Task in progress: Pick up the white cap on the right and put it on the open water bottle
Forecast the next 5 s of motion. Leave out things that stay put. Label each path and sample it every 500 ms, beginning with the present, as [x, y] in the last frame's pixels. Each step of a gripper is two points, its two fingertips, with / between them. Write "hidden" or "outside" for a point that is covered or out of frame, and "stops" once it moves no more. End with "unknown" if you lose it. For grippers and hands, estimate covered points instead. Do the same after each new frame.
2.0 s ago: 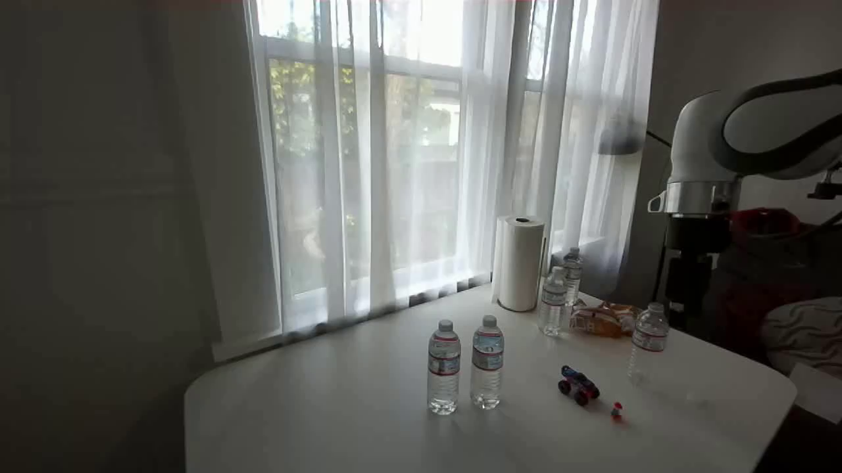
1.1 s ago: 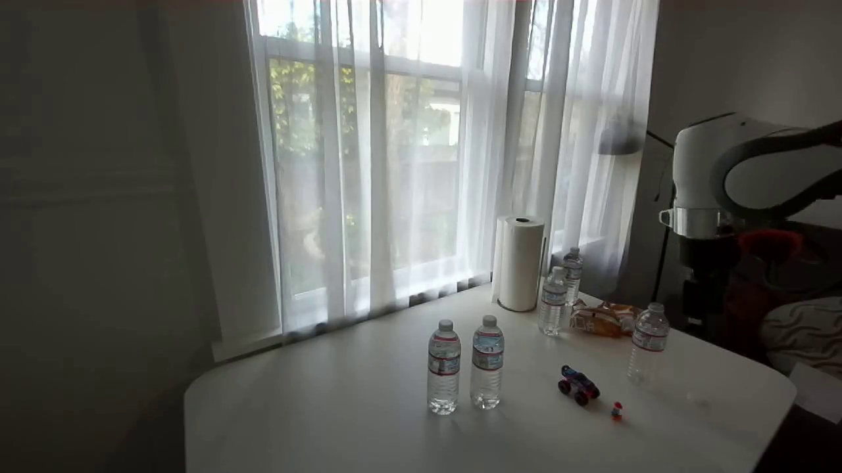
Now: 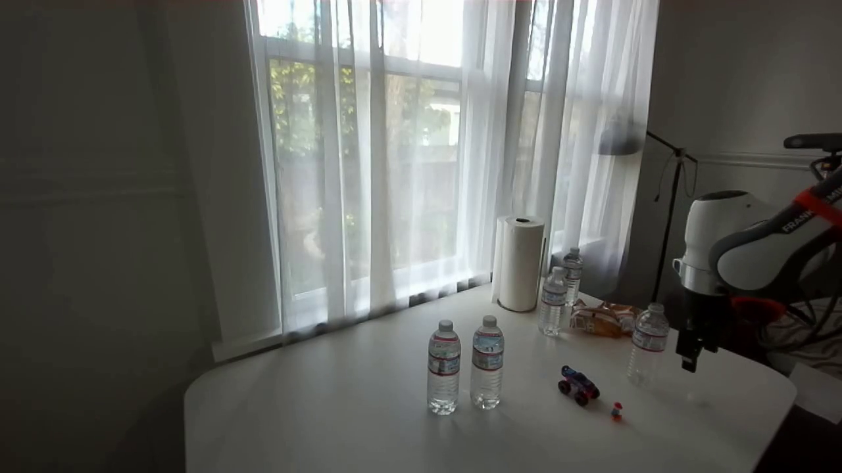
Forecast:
white bottle cap: [692, 397] [692, 397] [692, 397] [692, 397] [692, 397] [692, 396] [691, 396] [691, 392] [693, 374] [694, 352] [692, 331]
gripper: [709, 350]/[689, 368] [711, 369]/[691, 387] [707, 385]/[688, 402] [707, 394]/[688, 410] [705, 395]/[688, 408] [700, 396]/[689, 405] [697, 397]/[691, 401] [699, 393]/[692, 397] [701, 375]/[694, 379] [701, 351]/[695, 355] [697, 331]/[692, 335]

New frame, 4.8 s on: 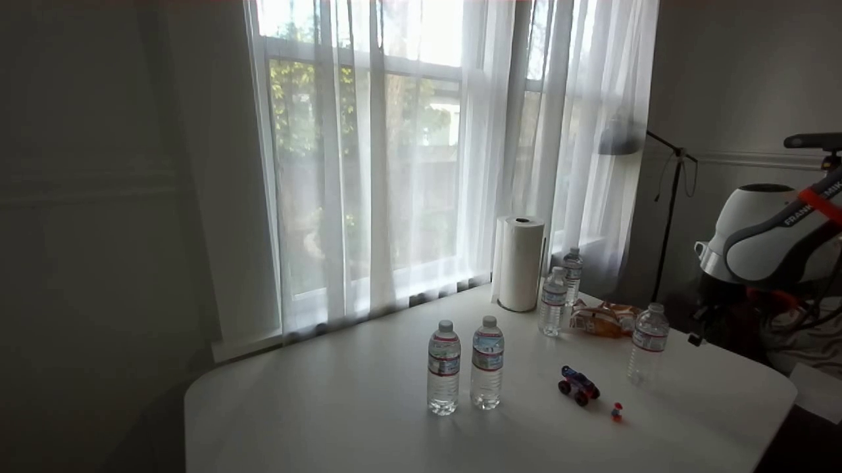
white bottle cap: [693, 339] [691, 318] [682, 308] [674, 299] [666, 293] [662, 297] [657, 300] stops
gripper: [700, 339]/[694, 343] [696, 319]/[691, 323] [694, 304]/[690, 308] [681, 292]/[678, 297] [669, 292]/[666, 297] [668, 298]/[665, 304] [662, 296]/[658, 302] stops

